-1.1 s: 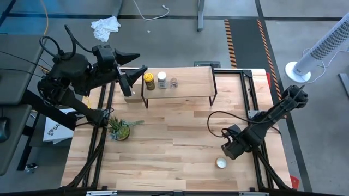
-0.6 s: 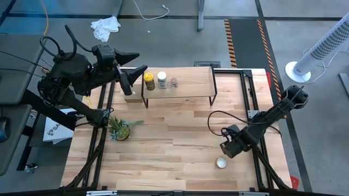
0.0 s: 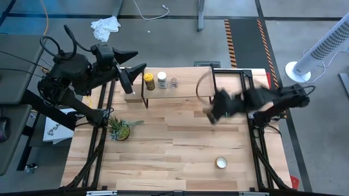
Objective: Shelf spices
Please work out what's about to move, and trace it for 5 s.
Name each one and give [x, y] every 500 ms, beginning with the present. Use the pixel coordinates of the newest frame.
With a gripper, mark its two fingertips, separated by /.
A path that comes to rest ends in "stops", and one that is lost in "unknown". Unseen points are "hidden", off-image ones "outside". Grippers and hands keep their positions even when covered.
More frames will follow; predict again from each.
black-capped spice jar: [209, 109] hidden hidden hidden [191, 81] stops
robot's left gripper: [138, 52]/[147, 63] [140, 54]/[147, 65] [140, 54]/[147, 65] [140, 54]/[147, 65] [140, 59]/[148, 72] [143, 82]/[151, 93] [140, 85]/[147, 94] [135, 88]/[140, 95] [138, 99]/[139, 106] [140, 108]/[140, 112] [140, 108]/[140, 108]
robot's right gripper: [212, 115]/[217, 111] [195, 82]/[199, 76] [193, 84]/[197, 78] [187, 80]/[192, 73] [204, 74]/[207, 71] [203, 83]/[203, 83] [196, 81]/[196, 81] [197, 79]/[197, 79] [203, 77]/[204, 77] [202, 80]/[202, 80] [201, 93]/[201, 93]

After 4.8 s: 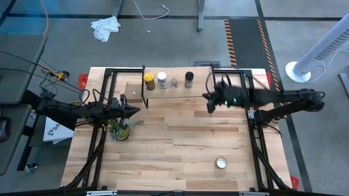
robot's left gripper: [140, 110]/[140, 110] [140, 105]/[140, 105] [139, 99]/[139, 99] [139, 99]/[139, 99] [140, 104]/[140, 104] [139, 102]/[139, 102] [136, 100]/[136, 100] stops
robot's right gripper: [202, 93]/[202, 93] [202, 91]/[202, 91] [201, 106]/[201, 106] [208, 107]/[208, 107] [212, 117]/[212, 117] [214, 115]/[214, 115] [220, 106]/[220, 106] stops

